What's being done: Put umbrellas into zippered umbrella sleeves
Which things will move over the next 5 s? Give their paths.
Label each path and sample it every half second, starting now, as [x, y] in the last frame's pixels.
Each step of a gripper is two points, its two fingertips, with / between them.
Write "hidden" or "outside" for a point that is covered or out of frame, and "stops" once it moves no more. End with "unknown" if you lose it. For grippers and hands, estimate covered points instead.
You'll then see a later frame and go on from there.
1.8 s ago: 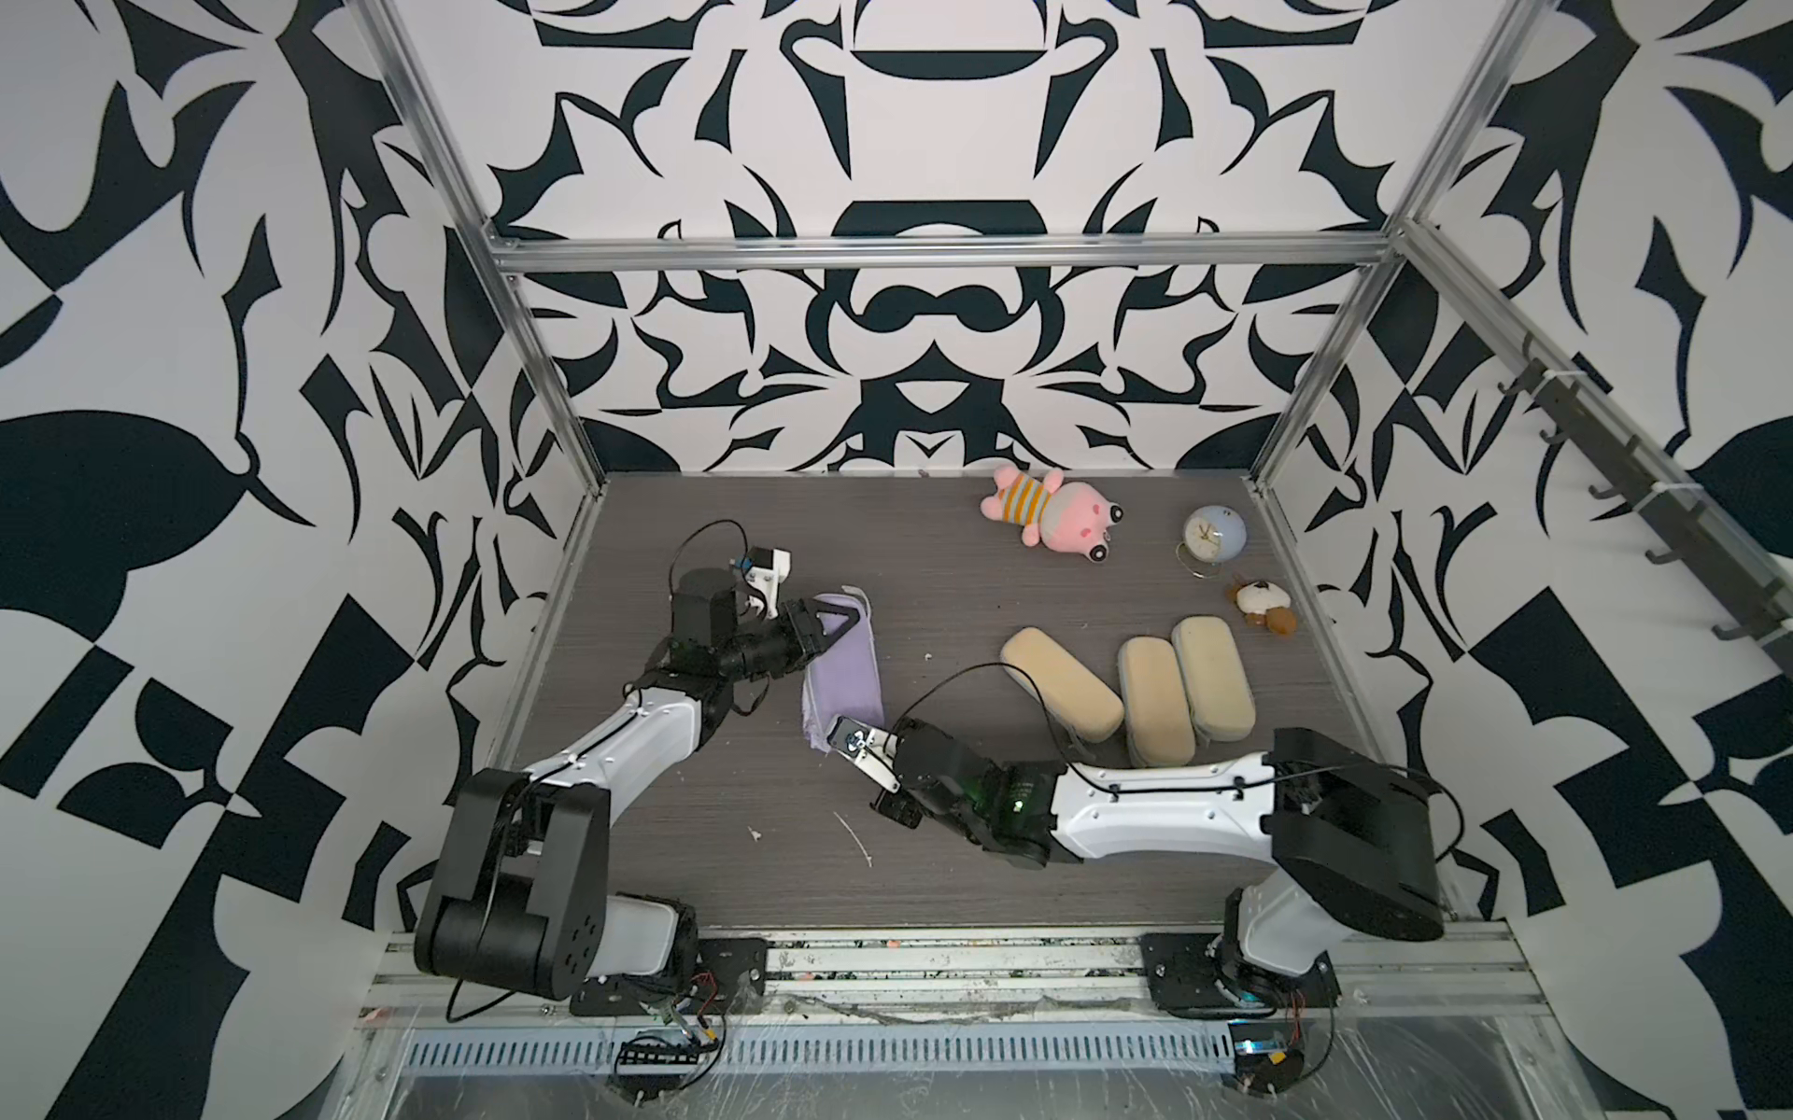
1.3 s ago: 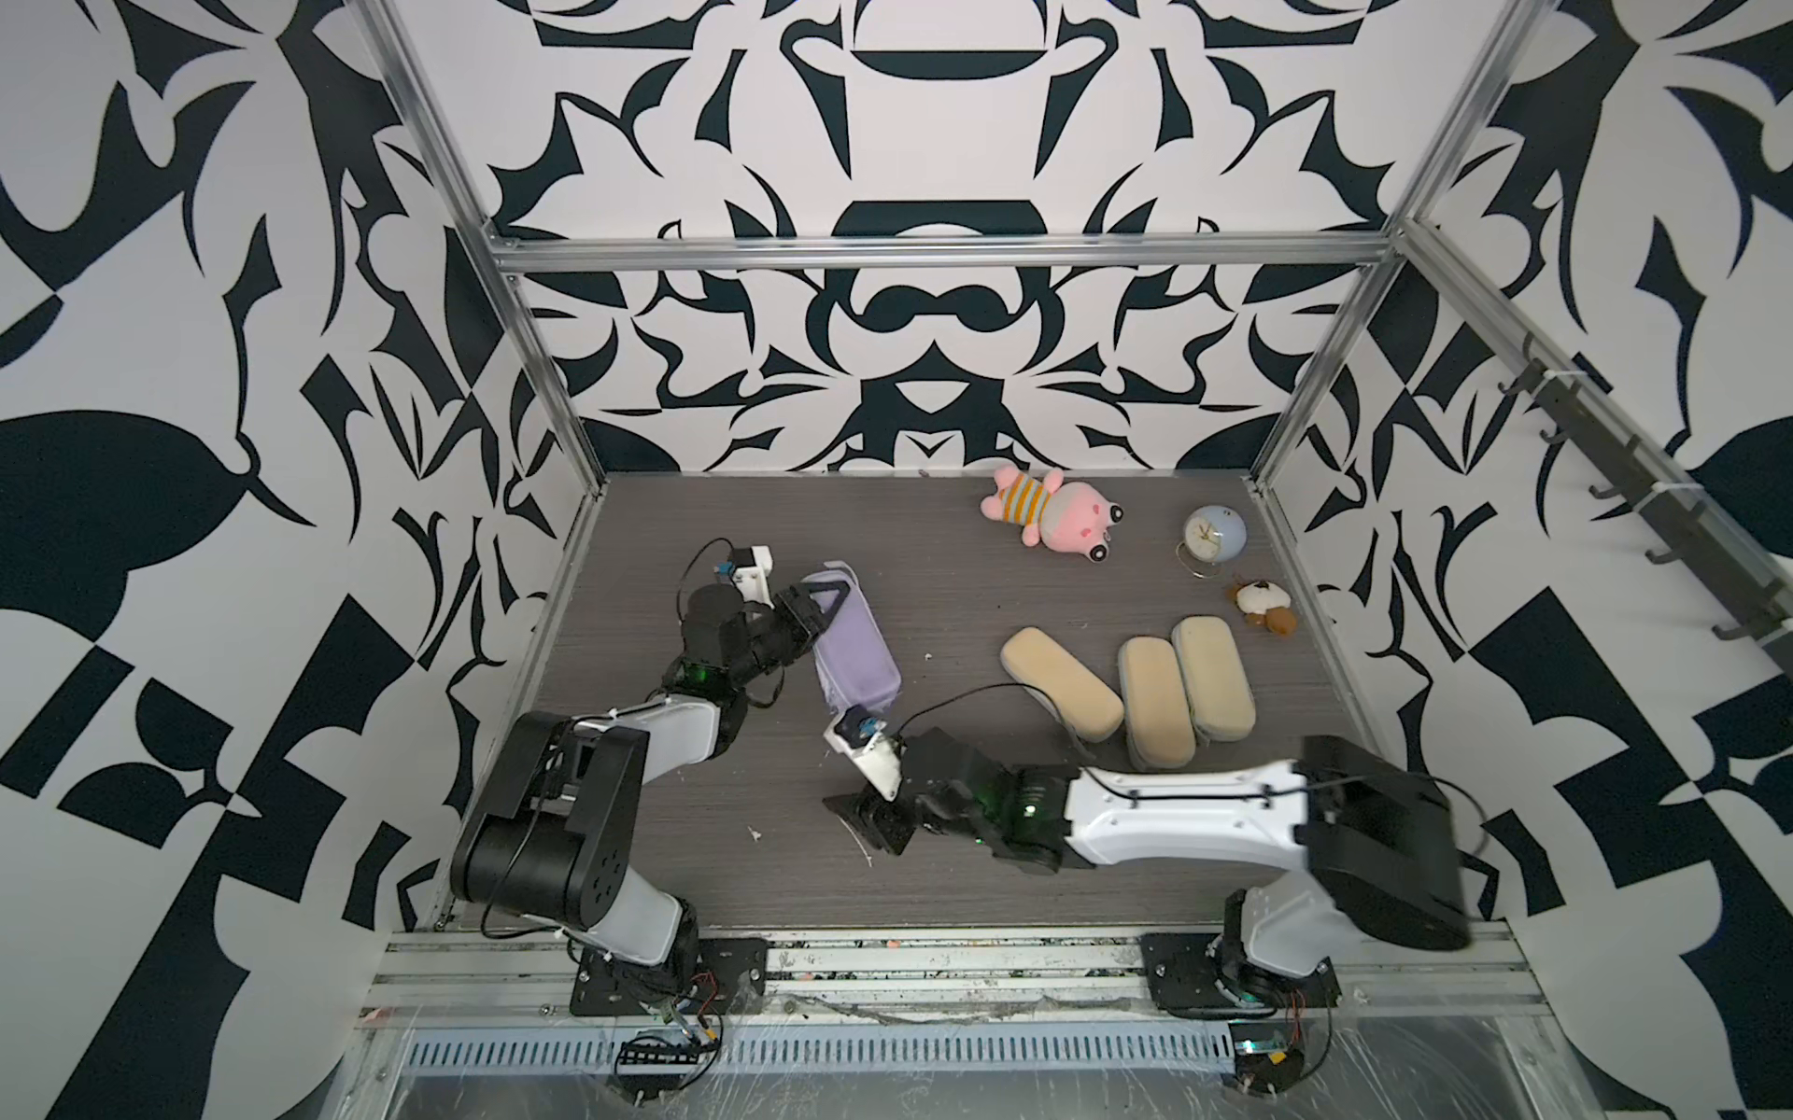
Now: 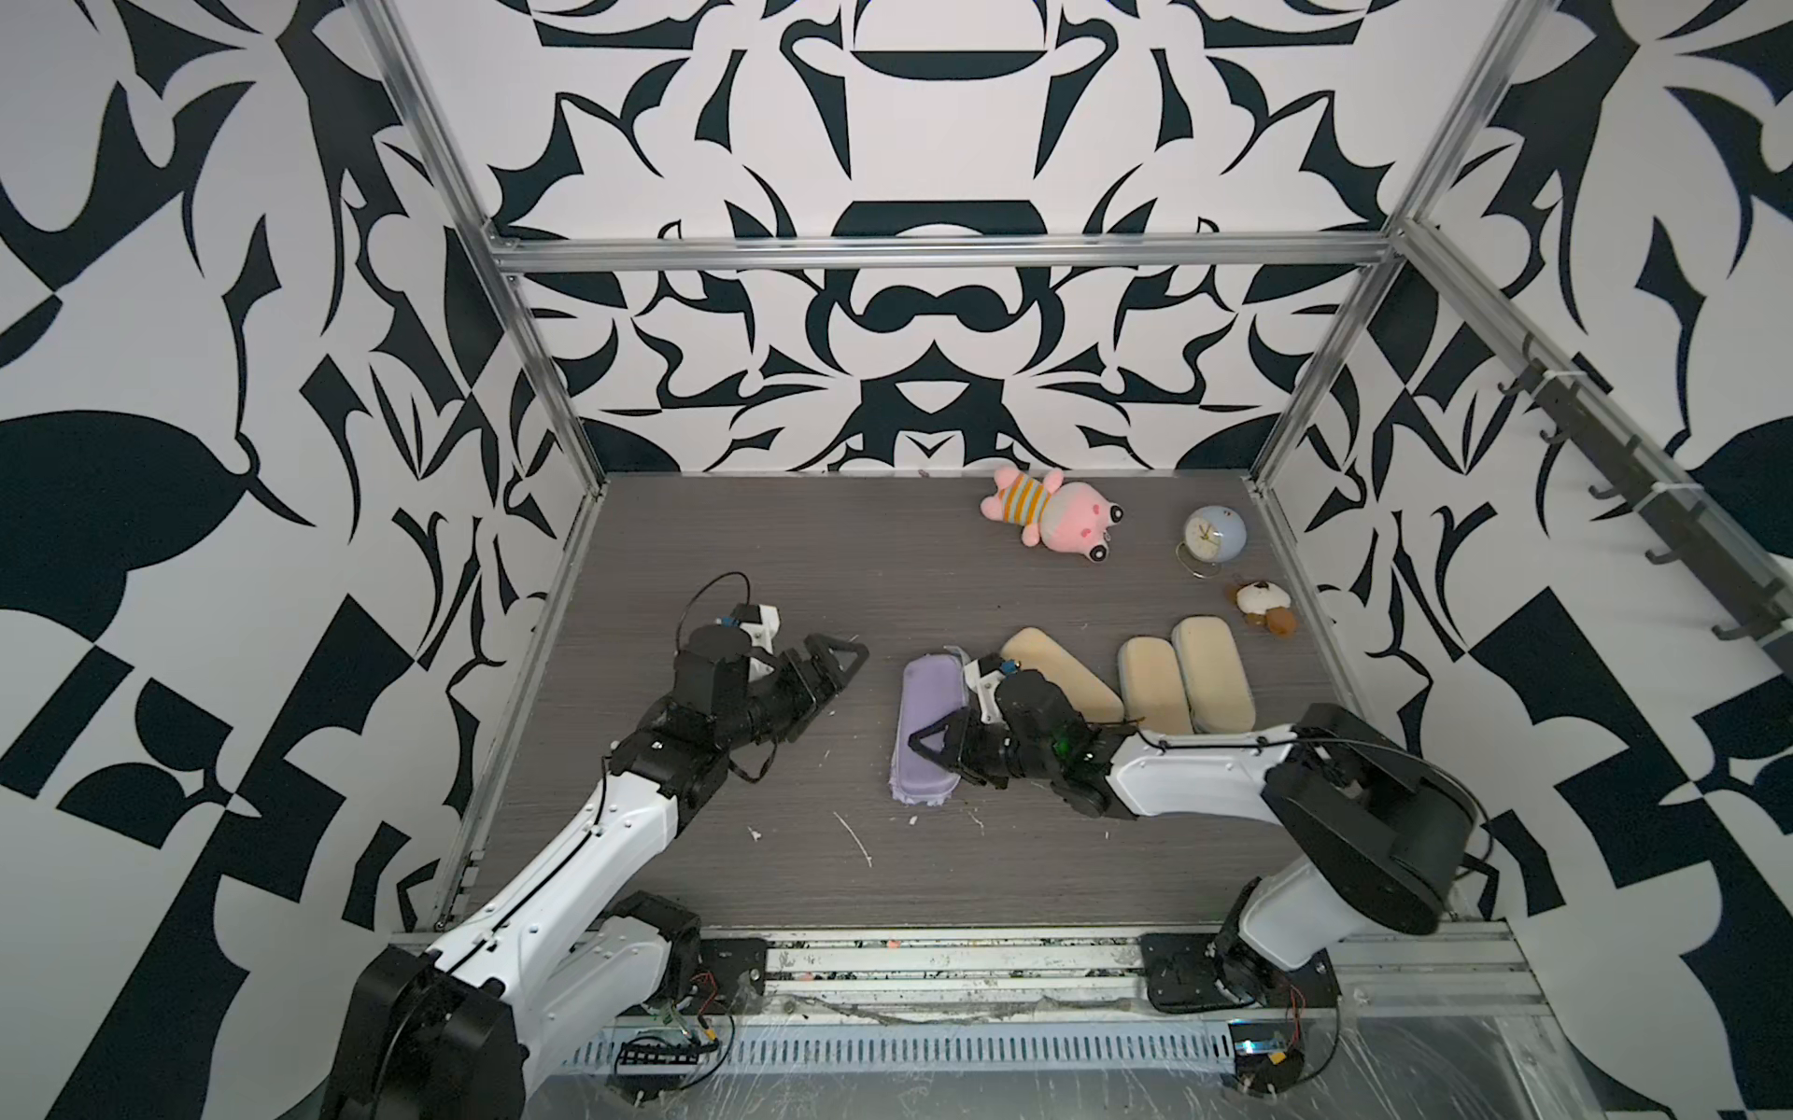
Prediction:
purple umbrella sleeve: [927, 728] [944, 740] [957, 745] [956, 745] [957, 743] [959, 740] [961, 736] [972, 734] [983, 731] [978, 731] [950, 725]
left gripper: [869, 650]/[855, 664] [840, 685]/[831, 701] [916, 729]/[907, 745] [956, 738]/[940, 752] [968, 739]/[946, 751] [970, 739]/[949, 752] [972, 739]/[952, 753] [979, 742]/[960, 753] [986, 745]/[967, 753] [981, 739]/[964, 750] [930, 734]/[908, 753]
right gripper: [908, 739]/[922, 750] [929, 739]/[943, 750] [950, 742]/[964, 753] [957, 740]/[972, 753] [963, 739]/[977, 753] [966, 739]/[980, 753] [969, 739]/[983, 753] [976, 741]/[993, 753] [983, 742]/[1003, 753] [983, 739]/[997, 750] [950, 736]/[964, 750]

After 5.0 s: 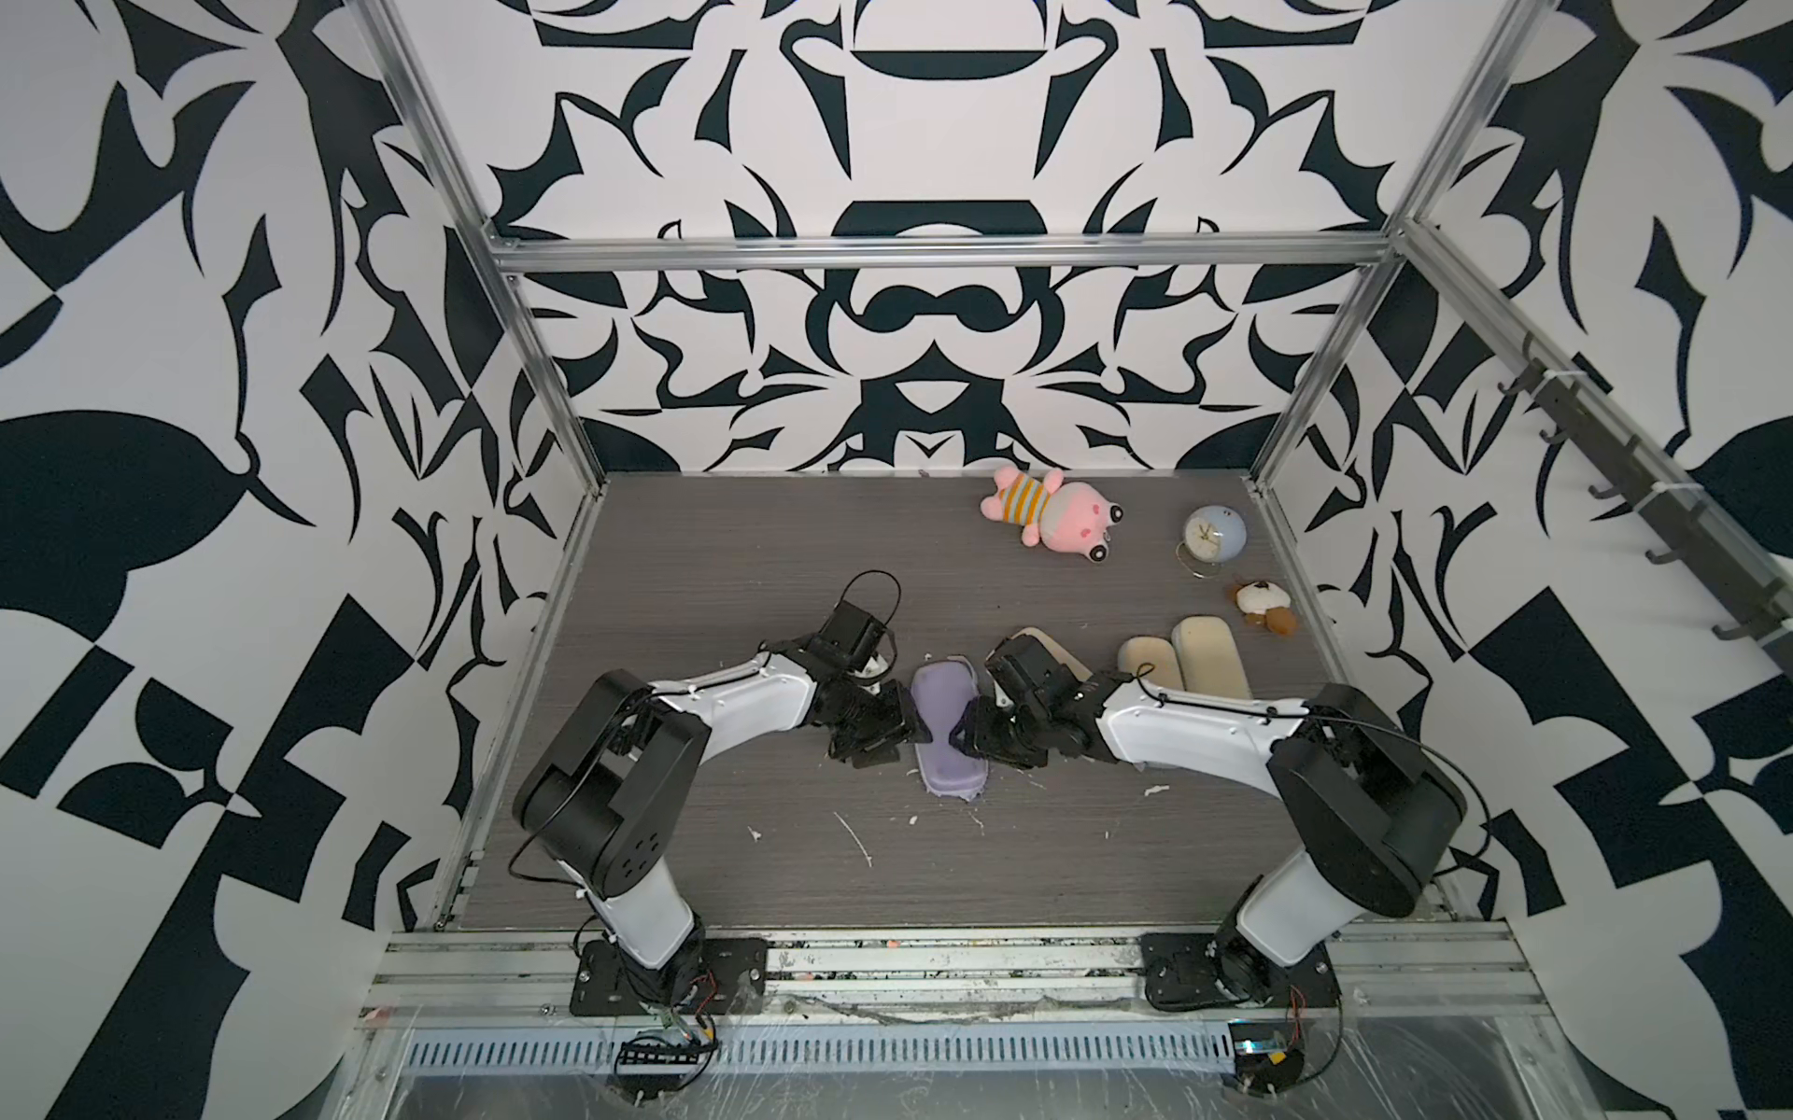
purple umbrella sleeve: [950, 725] [951, 719] [952, 714] [953, 707] [963, 696] [976, 690] [979, 697] [983, 696] [987, 695] [988, 685] [986, 669]
left gripper: [930, 734]/[908, 753] [936, 725]/[916, 743] [942, 717]/[924, 732] [945, 713]/[928, 727] [954, 701]/[937, 715] [967, 694]/[949, 710] [974, 703]/[954, 720] [979, 704]/[960, 722] [984, 705]/[965, 724] [984, 696]/[966, 717] [981, 680]/[964, 703]
right gripper: [950, 736]/[964, 750] [982, 768]/[995, 771] [1015, 799]/[1027, 792] [1009, 802]/[1022, 791] [993, 775]/[1004, 765] [1002, 743]/[1012, 747] [1014, 728]/[1022, 750] [1013, 729]/[1021, 749] [1012, 730]/[1020, 748] [1009, 720]/[1016, 739] [1006, 703]/[1009, 725]

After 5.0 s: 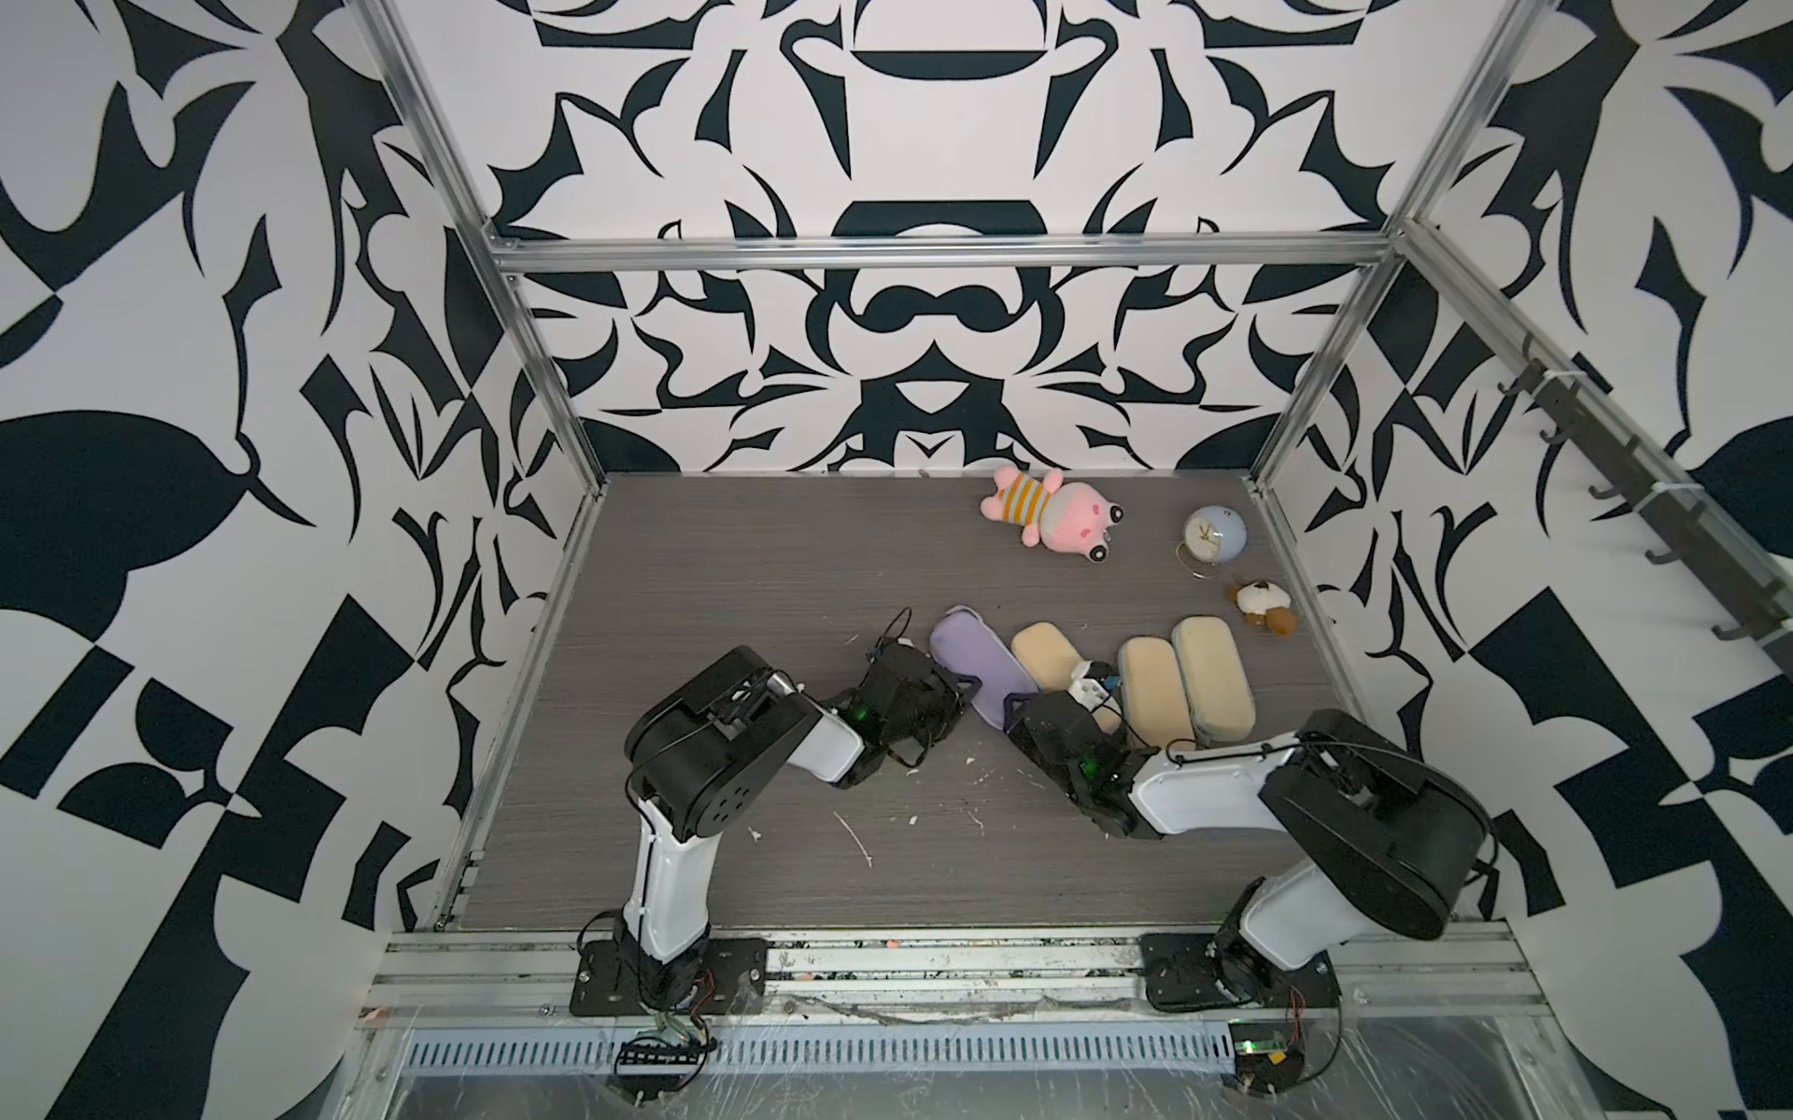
purple umbrella sleeve: [986, 669] [972, 679] [958, 690] [955, 694] [955, 692] stops
left gripper: [981, 680]/[964, 703] [965, 691]/[948, 710] [950, 701]/[933, 718] [950, 706]/[930, 720] [947, 703]/[930, 717] [942, 701]/[925, 715] stops
right gripper: [1006, 703]/[1009, 725] [1011, 723]/[1019, 743] [1016, 744]/[1029, 761] [995, 773]/[1006, 764] [985, 761]/[996, 753] stops

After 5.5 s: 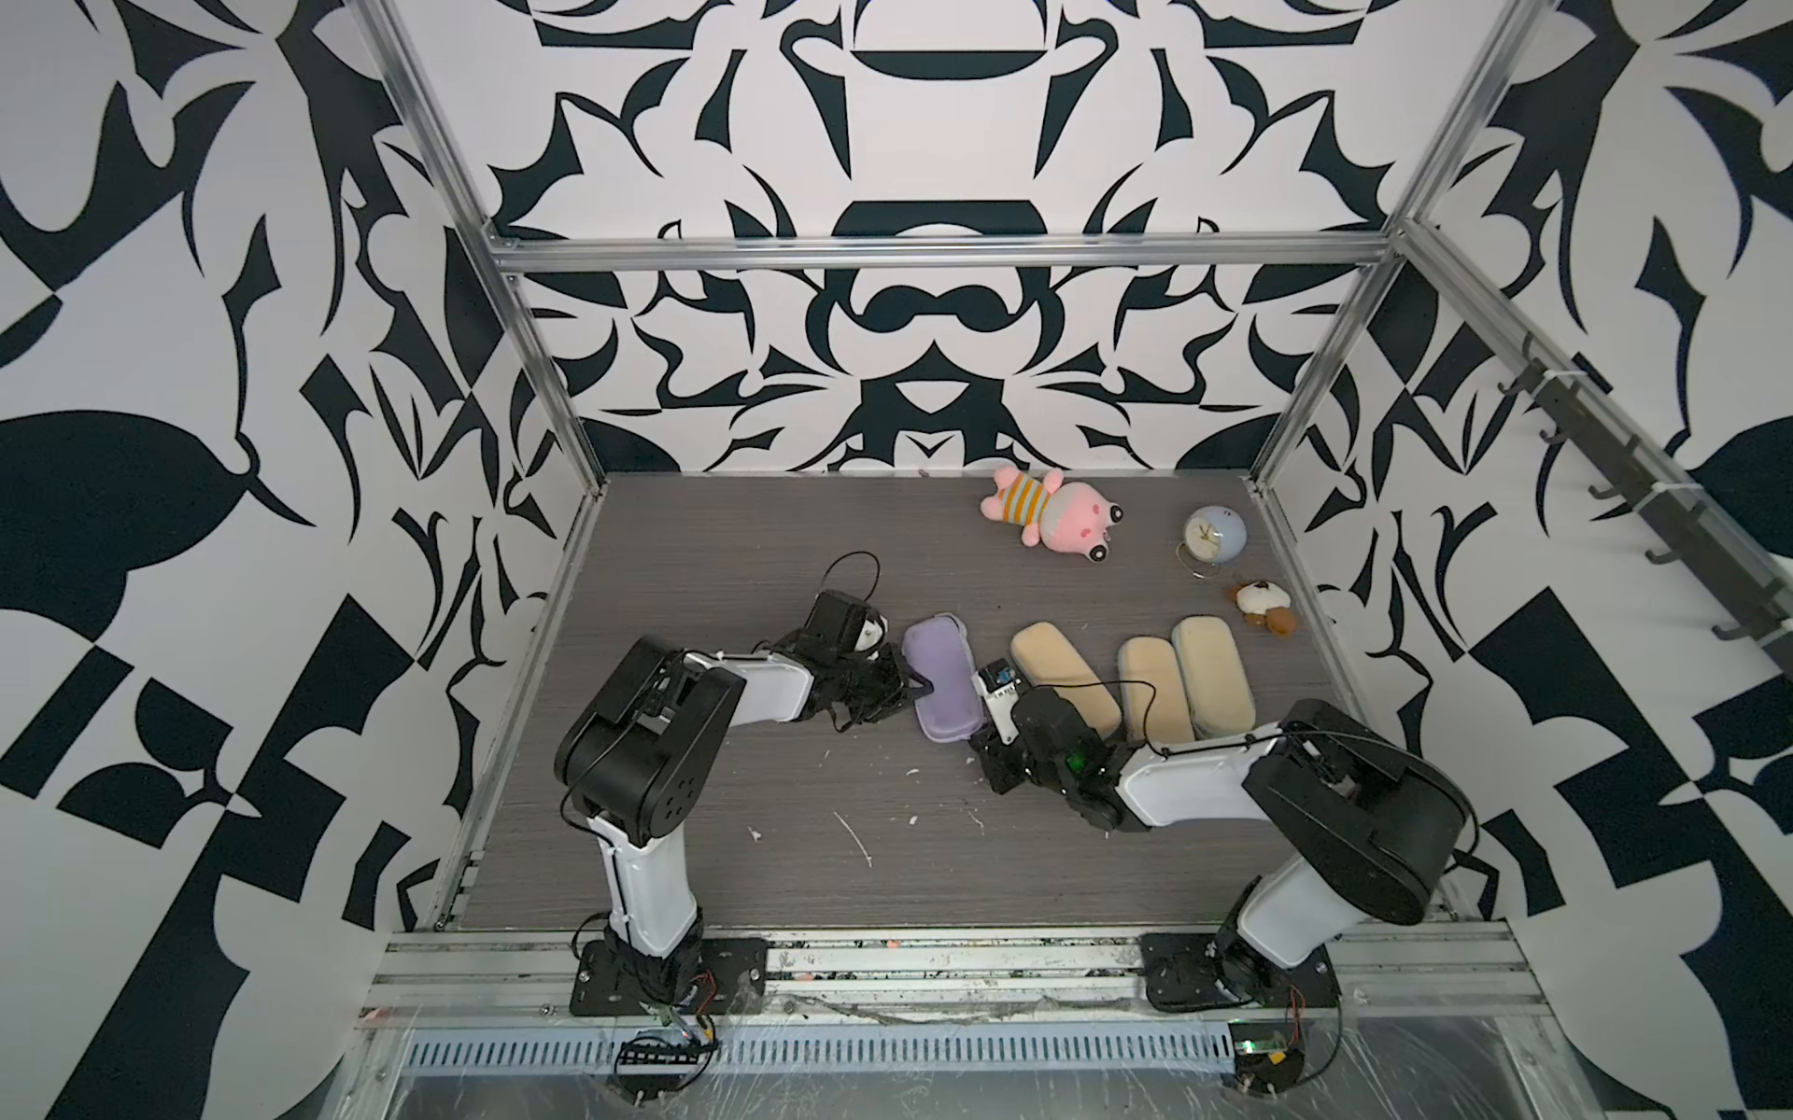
right gripper: [972, 742]/[983, 734] [1000, 728]/[1011, 748] [986, 737]/[995, 755] [972, 730]/[983, 749] [969, 716]/[977, 735] [965, 696]/[974, 715] [965, 703]/[976, 715] [962, 724]/[973, 726] [958, 745]/[969, 736] [951, 743]/[962, 734] [931, 758]/[942, 749]

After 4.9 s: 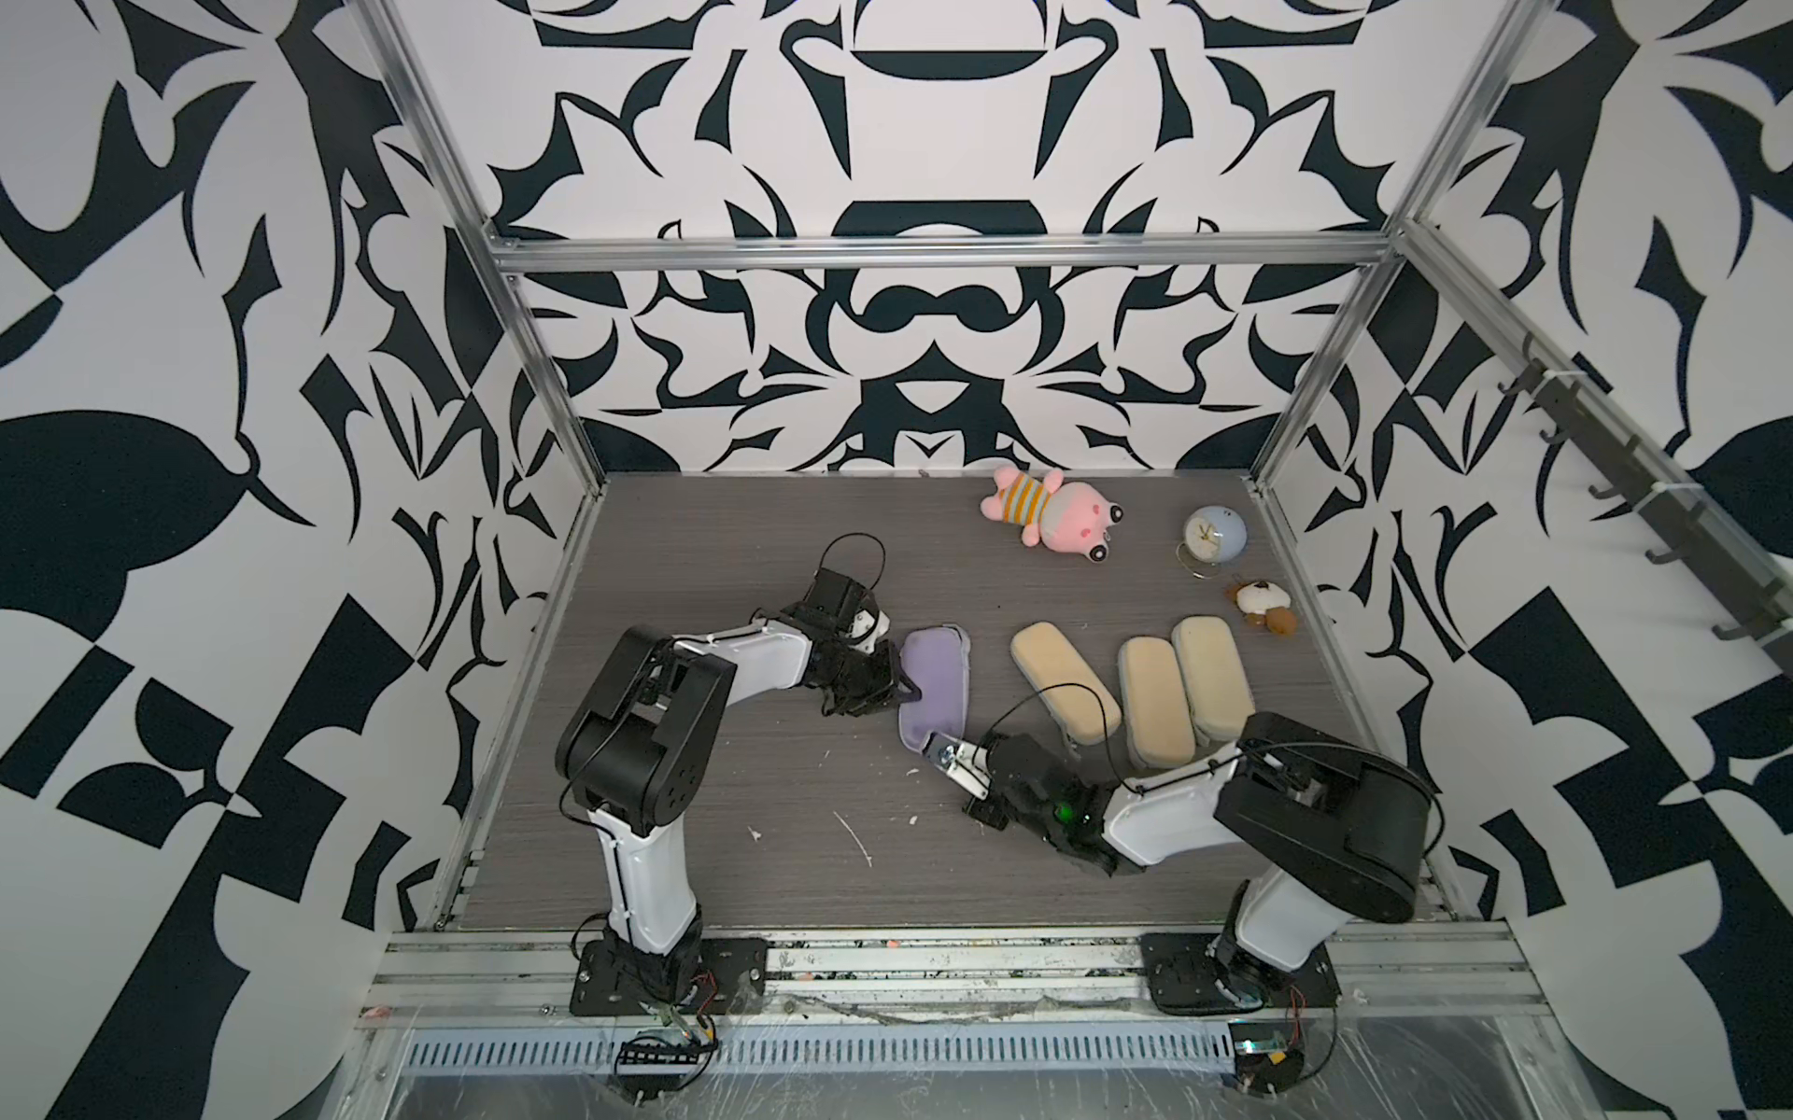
purple umbrella sleeve: [933, 689] [952, 703] [936, 708] [930, 714] [925, 719] [937, 719] [975, 711] [938, 728] [930, 736] [936, 745] [928, 700]
left gripper: [922, 692]/[902, 703] [944, 717]/[924, 731] [930, 728]/[922, 745] [913, 726]/[900, 743] [896, 724]/[879, 740] [895, 730]/[877, 747] [919, 750]/[905, 767] [913, 762]/[894, 781] [908, 700]/[885, 722] [927, 745]/[908, 756] [932, 705]/[915, 719]
right gripper: [933, 756]/[944, 748] [922, 764]/[933, 756] [952, 767]/[967, 756] [963, 755]/[975, 744] [974, 744]/[984, 732] [963, 741]/[972, 730] [919, 753]/[930, 742] [967, 720]/[978, 736] [958, 728]/[972, 745] [938, 714]/[952, 731] [937, 669]/[950, 686]

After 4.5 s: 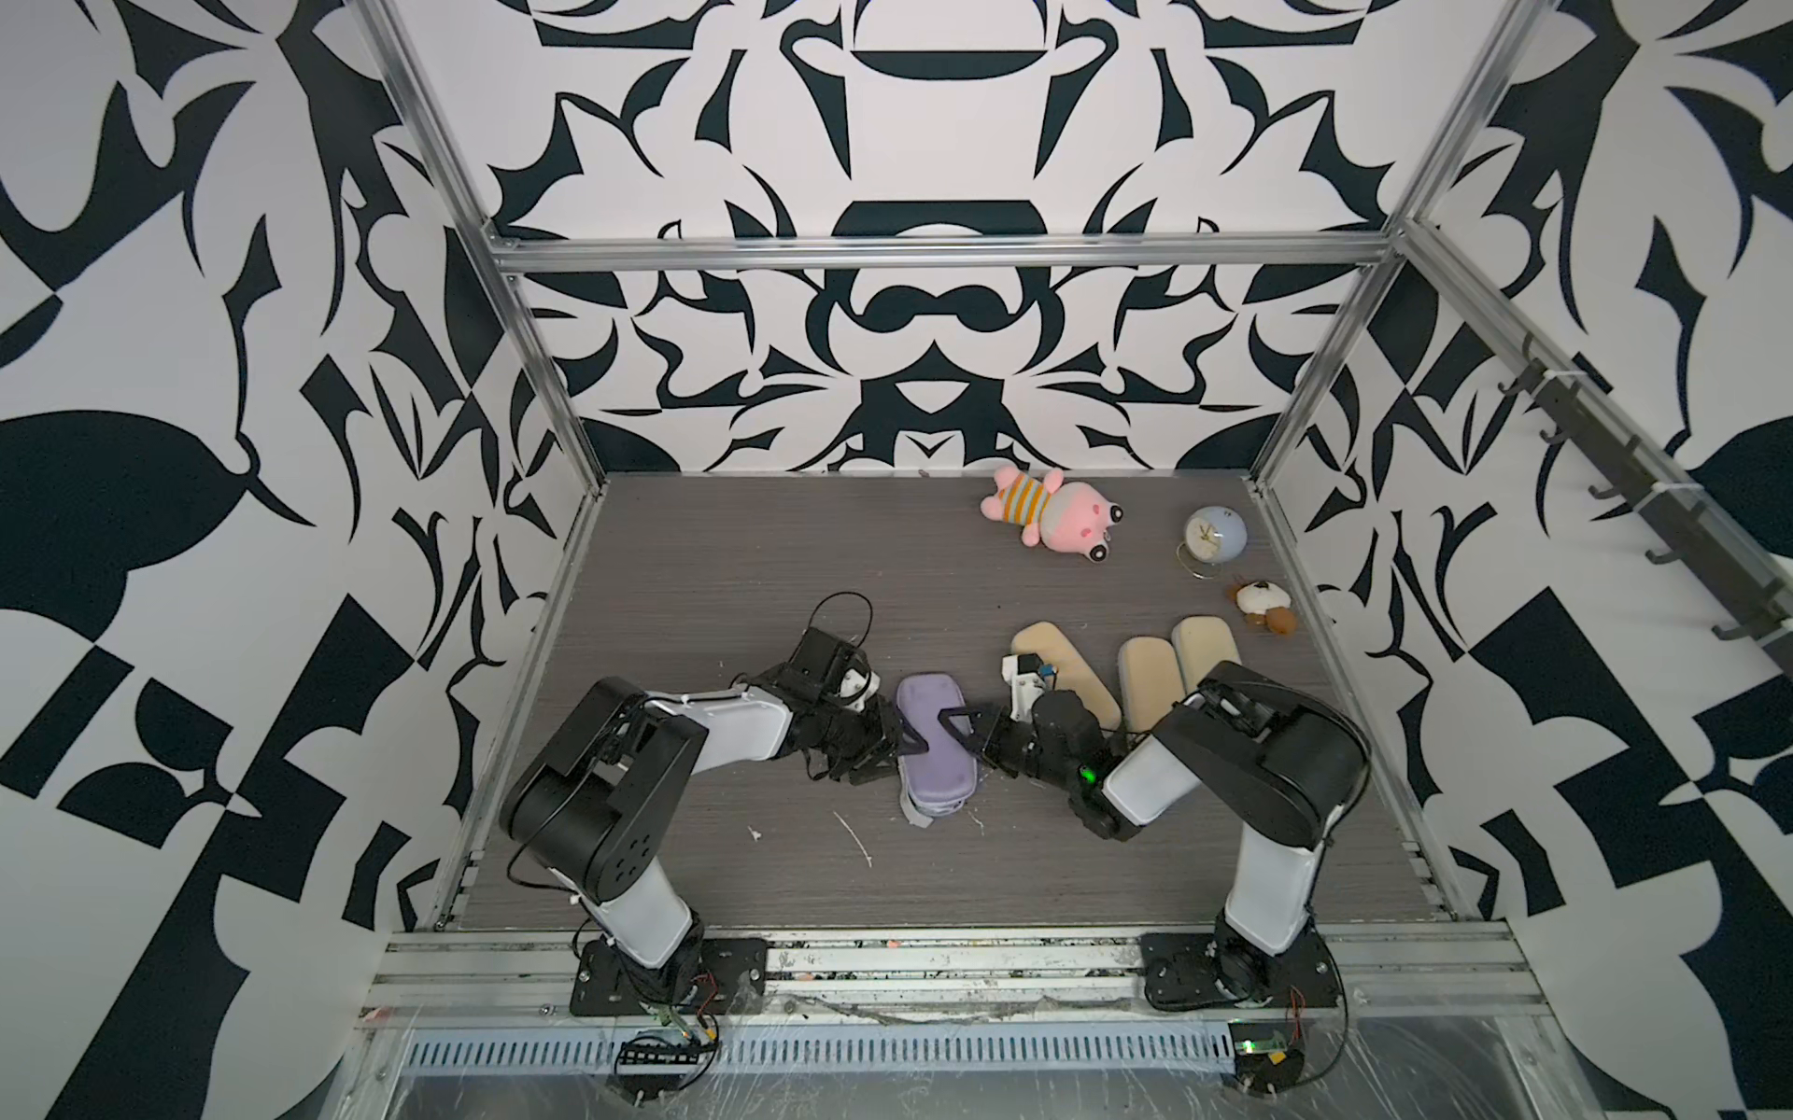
purple umbrella sleeve: [936, 745] [928, 700] [920, 656] [916, 647] [927, 658] [930, 657] [943, 651] [933, 672] [898, 684] [866, 706] [855, 689]
left gripper: [927, 745]/[908, 756] [932, 705]/[915, 719] [937, 666]/[923, 682] [933, 661]/[921, 675] [944, 673]/[930, 687] [945, 674]/[930, 687] [961, 668]/[945, 680] [964, 666]/[947, 678] [932, 688]/[910, 691] [891, 720]/[869, 708] [880, 706]/[857, 694]
right gripper: [938, 714]/[952, 731] [937, 669]/[950, 686] [936, 625]/[947, 642] [967, 612]/[978, 626] [949, 622]/[960, 636] [967, 597]/[978, 611] [954, 588]/[967, 600] [930, 608]/[944, 619] [949, 641]/[964, 639] [967, 672]/[983, 652] [967, 686]/[975, 664]

